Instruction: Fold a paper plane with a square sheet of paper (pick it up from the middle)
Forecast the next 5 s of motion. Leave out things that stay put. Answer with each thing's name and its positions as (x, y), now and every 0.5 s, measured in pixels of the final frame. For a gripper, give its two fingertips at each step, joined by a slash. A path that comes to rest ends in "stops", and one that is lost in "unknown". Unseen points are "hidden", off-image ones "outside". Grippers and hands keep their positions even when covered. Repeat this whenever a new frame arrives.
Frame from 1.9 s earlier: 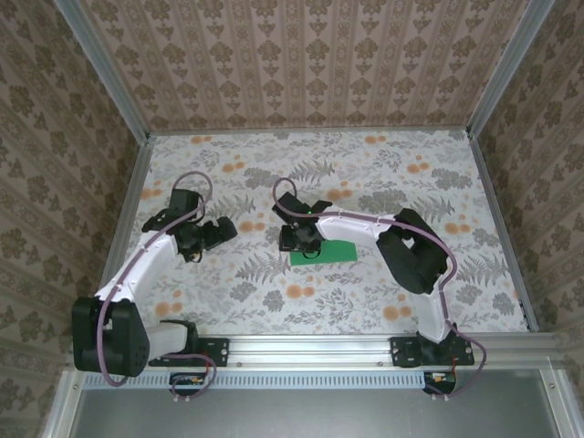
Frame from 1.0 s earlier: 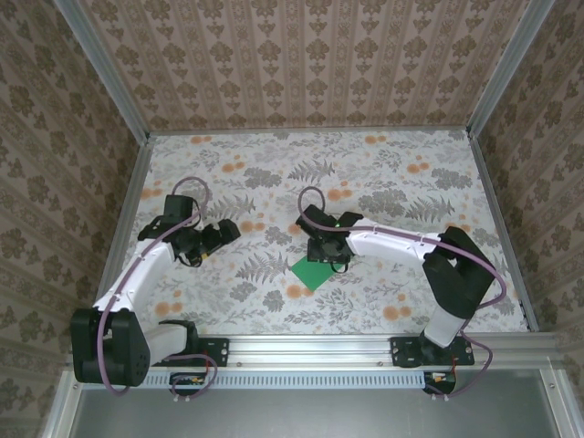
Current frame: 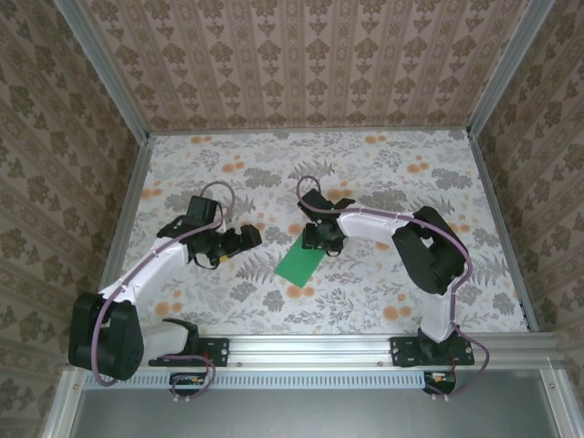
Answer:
robot's left gripper: (232, 254)/(258, 242) (239, 262)/(263, 250) (233, 262)/(256, 249) (238, 265)/(260, 253) (259, 271)/(274, 262) (271, 276)/(284, 269) (280, 283)/(292, 277) (284, 286)/(294, 281) stops
robot's right gripper: (309, 245)/(325, 247) (293, 247)/(306, 247) (281, 274)/(293, 273) (299, 278)/(312, 276) (305, 270)/(318, 270) stops

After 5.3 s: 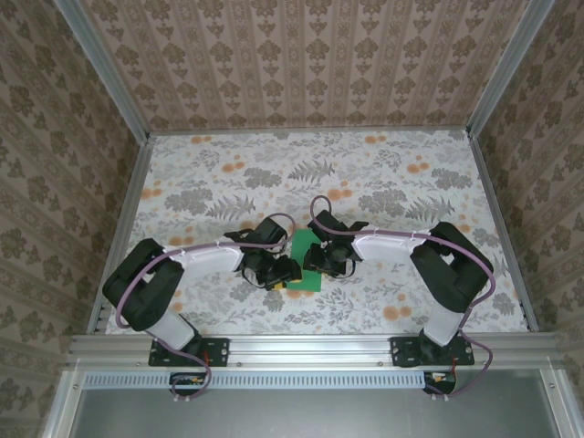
robot's left gripper: (285, 285)/(298, 280) (285, 285)/(297, 281) (286, 284)/(298, 280) (284, 285)/(296, 281) (285, 286)/(298, 282) (287, 285)/(299, 282) (287, 284)/(299, 280) (258, 272)/(271, 265) (231, 277)/(248, 261) stops
robot's right gripper: (309, 269)/(320, 272) (309, 269)/(320, 272) (309, 269)/(320, 272) (309, 269)/(320, 272) (309, 269)/(320, 272) (309, 269)/(320, 272) (309, 269)/(320, 272) (310, 264)/(325, 266) (290, 279)/(315, 270) (292, 286)/(317, 274) (294, 284)/(316, 276)

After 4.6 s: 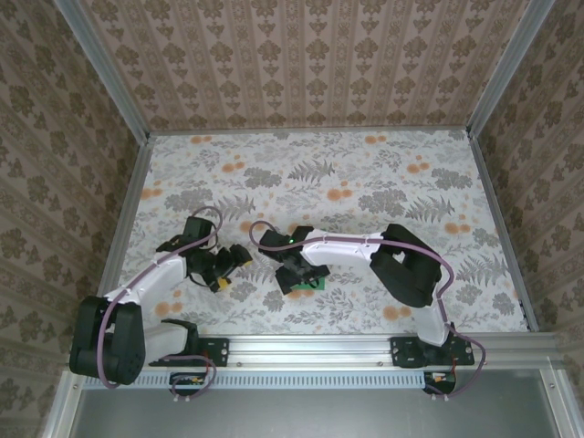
robot's left gripper: (230, 280)/(248, 263) (230, 281)/(249, 263) (230, 281)/(249, 263) (231, 281)/(250, 263) (235, 279)/(253, 262) (268, 265)/(282, 256) (282, 255)/(292, 247) (286, 258)/(293, 253) (287, 258)/(293, 254) (291, 262)/(297, 258) (293, 271)/(299, 267)
robot's right gripper: (292, 286)/(317, 274) (295, 284)/(316, 276) (294, 282)/(316, 277) (293, 283)/(317, 278) (298, 282)/(317, 278) (297, 279)/(313, 277) (292, 278)/(306, 276) (293, 277)/(310, 274) (305, 270)/(315, 269) stops

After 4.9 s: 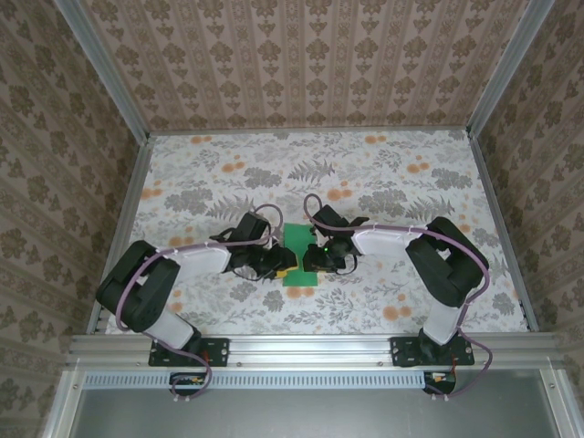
robot's left gripper: (291, 271)/(297, 266) (298, 264)/(304, 260) (299, 263)/(306, 257) (300, 267)/(307, 261) (303, 269)/(309, 263) (305, 265)/(310, 258) (303, 265)/(310, 257) (305, 264)/(308, 260) stops
robot's right gripper: (307, 270)/(315, 271) (308, 269)/(315, 270) (314, 268)/(322, 270) (315, 269)/(320, 270) (315, 269)/(320, 270) (315, 269)/(320, 270) (318, 261)/(327, 263) (314, 264)/(323, 266) (312, 260)/(315, 260) (315, 256)/(317, 257) (317, 258)/(319, 258)

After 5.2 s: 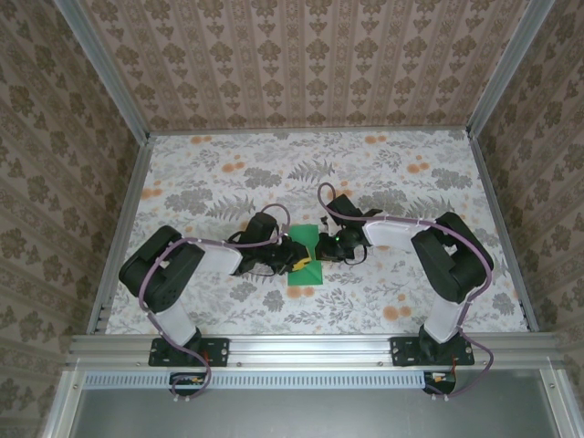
robot's right gripper: (318, 258)/(320, 259) (317, 257)/(319, 257) (317, 257)/(319, 258) (317, 257)/(319, 258) (318, 258)/(320, 258) (318, 257)/(324, 258) (319, 268)/(323, 268) (314, 281)/(317, 281) stops

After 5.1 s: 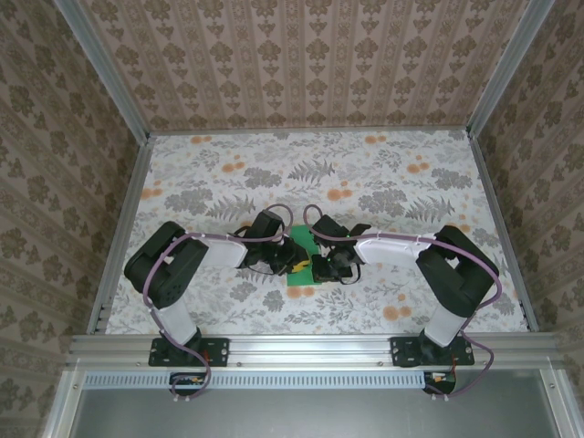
robot's left gripper: (304, 265)/(307, 262) (304, 265)/(307, 262) (304, 265)/(307, 262) (304, 265)/(307, 262) (304, 265)/(307, 262) (306, 262)/(308, 260) (309, 268)/(310, 268) (308, 271)/(309, 270) (297, 266)/(299, 265) (279, 251)/(280, 250) (293, 252)/(295, 251)
robot's right gripper: (317, 279)/(320, 279) (313, 277)/(314, 277) (318, 279)/(318, 279) (318, 278)/(319, 278) (317, 279)/(317, 279) (317, 280)/(317, 280) (317, 280)/(317, 280) (317, 280)/(317, 280) (318, 281)/(318, 281) (317, 281)/(317, 281) (311, 264)/(311, 264)

